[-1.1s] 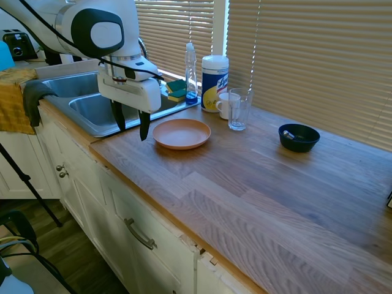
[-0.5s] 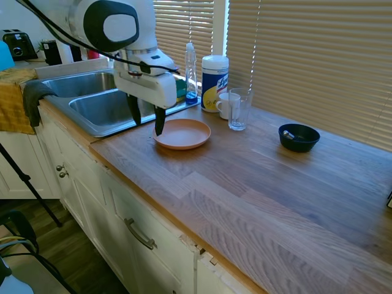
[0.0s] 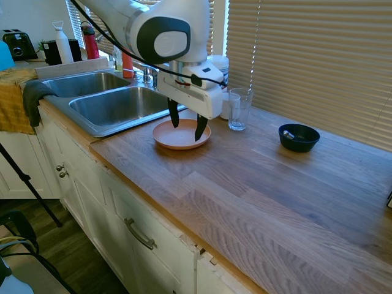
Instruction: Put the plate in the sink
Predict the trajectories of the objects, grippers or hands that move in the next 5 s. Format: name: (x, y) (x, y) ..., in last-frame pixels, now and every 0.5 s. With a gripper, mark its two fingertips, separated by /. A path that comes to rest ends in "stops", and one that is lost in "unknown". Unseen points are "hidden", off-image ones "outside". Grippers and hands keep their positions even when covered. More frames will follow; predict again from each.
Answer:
orange plate: (181, 134) (181, 134) (181, 134) (181, 134) (178, 133) (175, 131) (166, 119) (146, 99) (130, 97) (124, 107) (118, 118)
gripper: (196, 137)/(177, 126) (213, 144)/(193, 131) (206, 144)/(186, 131) (205, 145)/(187, 132) (202, 144)/(191, 137) (198, 141)/(195, 139) (192, 129)/(192, 129) (166, 101)/(166, 100) (150, 95)/(150, 95) (136, 102)/(136, 102) (132, 116)/(132, 116)

